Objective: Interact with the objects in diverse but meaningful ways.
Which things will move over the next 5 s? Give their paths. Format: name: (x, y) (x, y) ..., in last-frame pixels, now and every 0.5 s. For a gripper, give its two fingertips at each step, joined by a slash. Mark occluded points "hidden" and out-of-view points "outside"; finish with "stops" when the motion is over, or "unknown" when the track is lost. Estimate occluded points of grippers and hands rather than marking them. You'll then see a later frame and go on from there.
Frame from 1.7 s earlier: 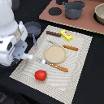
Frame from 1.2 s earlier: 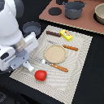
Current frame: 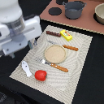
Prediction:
gripper: (18, 53)/(24, 51) (26, 37)/(30, 35) (35, 20)/(39, 18) (48, 3)/(52, 0) (57, 1)/outside (64, 1)/outside outside (68, 2)/outside (73, 1)/outside (73, 5)/(76, 3) (72, 8)/(75, 5)

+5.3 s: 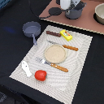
gray two-handled pot: (74, 10) (74, 10) (74, 10) (74, 10) (74, 10) (77, 8) (81, 4) (75, 1) (65, 1) (58, 2) (55, 4)
gripper: (71, 9)/(73, 6) (70, 11)/(72, 8) (70, 13)/(72, 10) (70, 14)/(72, 11) (69, 15)/(71, 13) (69, 15)/(71, 13) (75, 8)/(77, 5) outside outside (56, 4)/(57, 2) (53, 9)/(54, 7)

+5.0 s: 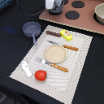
gripper: (53, 9)/(54, 7) (51, 11)/(53, 9) (52, 11)/(53, 8) outside outside outside (60, 3)/(62, 0) (56, 14)/(59, 11) (54, 21)/(57, 18) (54, 27)/(56, 25) (52, 34)/(54, 32)

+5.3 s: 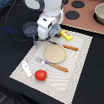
brown toy sausage: (54, 34) (53, 36) (59, 27) (54, 21) (50, 13) (45, 5) hidden hidden hidden hidden hidden
gripper: (51, 35)/(53, 33) (49, 37)/(52, 35) (56, 29)/(58, 27) (56, 17)/(58, 15) (47, 17)/(48, 14) (42, 8)/(43, 5) outside outside outside outside outside

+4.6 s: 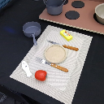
gripper: outside outside (57, 1)/outside outside outside outside (53, 1)/outside (48, 9)/(51, 7) (45, 17)/(49, 15) (42, 18)/(46, 17) (40, 22)/(44, 21)

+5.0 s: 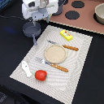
gray frying pan: (32, 30) (32, 30) (32, 30) (32, 30) (32, 30) (32, 30) (33, 29) (35, 27) (40, 20) (45, 17) (51, 16)
gripper: (40, 22)/(44, 21) (39, 24)/(43, 23) (39, 26)/(43, 25) (39, 28)/(43, 28) (38, 29)/(43, 29) (38, 30)/(42, 30) (38, 30)/(42, 30) (42, 26)/(46, 25) (47, 17)/(51, 16) (53, 16)/(57, 15) (58, 15)/(62, 14)

